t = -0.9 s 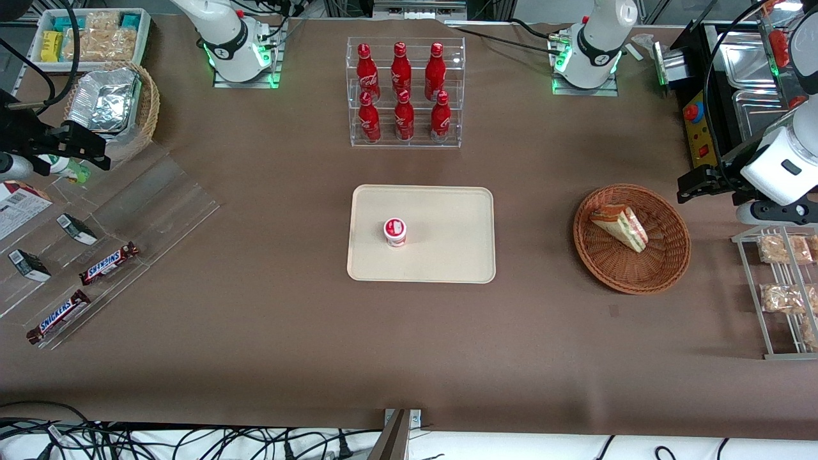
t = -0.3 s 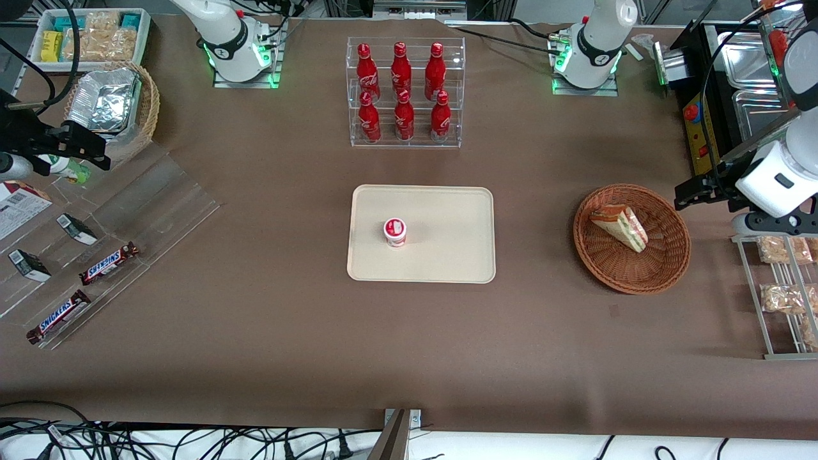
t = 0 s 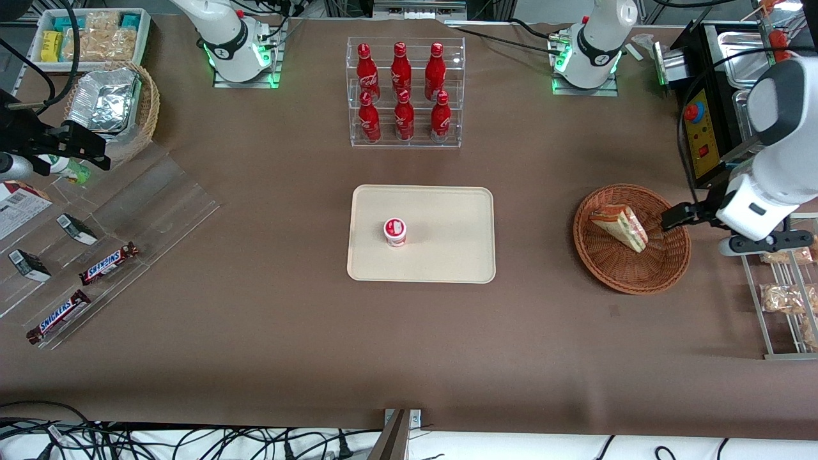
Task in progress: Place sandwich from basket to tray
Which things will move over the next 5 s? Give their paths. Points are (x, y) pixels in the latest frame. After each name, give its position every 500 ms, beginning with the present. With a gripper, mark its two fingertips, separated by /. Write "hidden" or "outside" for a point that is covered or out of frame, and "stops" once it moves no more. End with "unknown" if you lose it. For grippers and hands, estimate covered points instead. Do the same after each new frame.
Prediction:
wrapped triangular sandwich: (621, 226) (621, 226) (621, 226) (623, 228) (625, 230) (626, 233) (645, 235) (615, 232) (550, 224) (493, 221) (462, 231)
gripper: (666, 227)/(709, 222) (638, 231)/(670, 216) (623, 230)/(648, 209) (610, 233)/(633, 210) (612, 231)/(627, 216) (620, 229)/(628, 222) (643, 228)/(649, 224) (633, 220)/(640, 218) (542, 201)/(550, 202) (484, 200)/(491, 202) (461, 215)/(467, 217)

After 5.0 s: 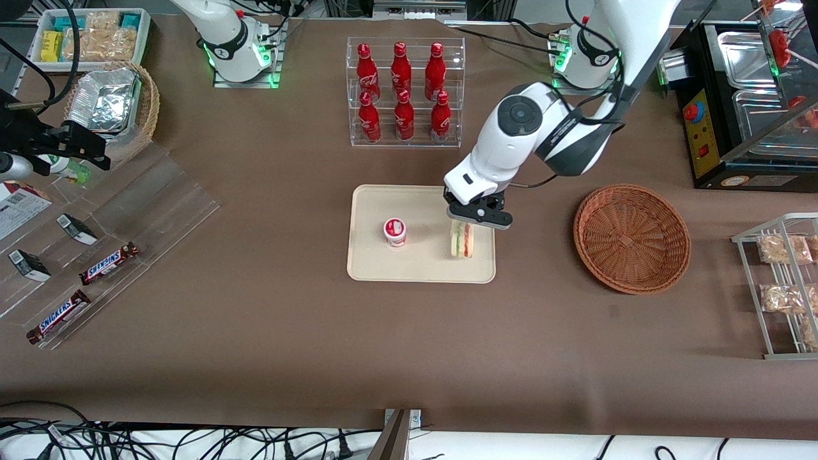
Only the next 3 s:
gripper: (461, 215)/(467, 217) (456, 221)/(462, 223) (453, 222)/(464, 223) (449, 229)/(483, 231) (487, 247)/(528, 241) (541, 252)/(584, 240) (607, 235)/(653, 229)

